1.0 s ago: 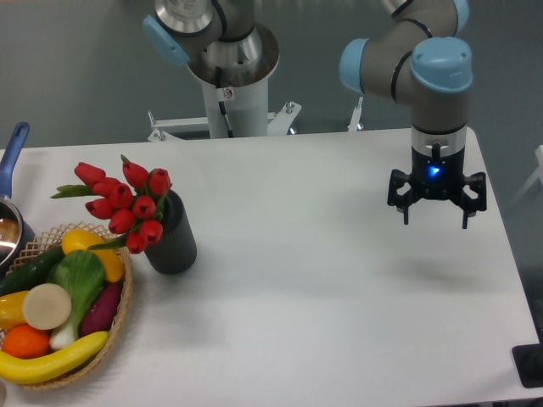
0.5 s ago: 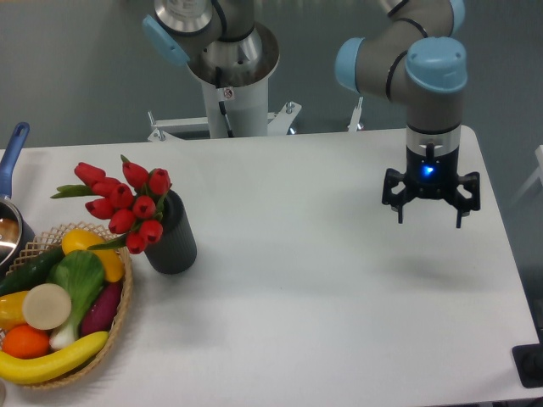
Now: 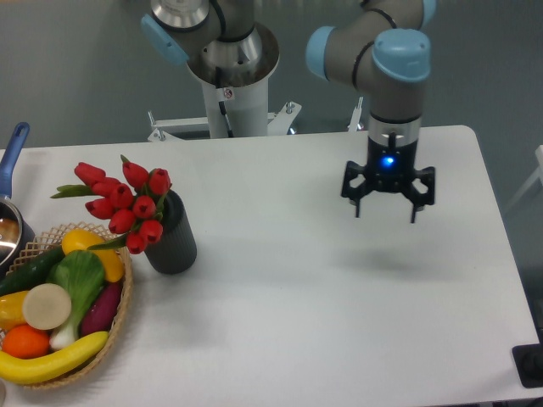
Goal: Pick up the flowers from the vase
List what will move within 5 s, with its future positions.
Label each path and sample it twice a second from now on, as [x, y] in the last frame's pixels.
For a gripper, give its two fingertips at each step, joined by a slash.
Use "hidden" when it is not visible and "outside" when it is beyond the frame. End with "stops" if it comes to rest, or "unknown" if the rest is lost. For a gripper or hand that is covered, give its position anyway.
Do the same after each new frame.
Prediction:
red tulip bouquet: [128, 206] [128, 206] [128, 206] [128, 206] [128, 206] [128, 206] [125, 208] [119, 190] [110, 156] [106, 119] [210, 115]
gripper: [413, 217]/[362, 212] [331, 218]/[283, 205] [270, 206]/[222, 184] [209, 207]/[169, 176] [169, 207]/[134, 171] [159, 223]/[130, 191] [141, 209]/[141, 209] [137, 192]/[137, 192] [130, 168]/[130, 168] [123, 130]/[123, 130] [216, 118]/[216, 118]

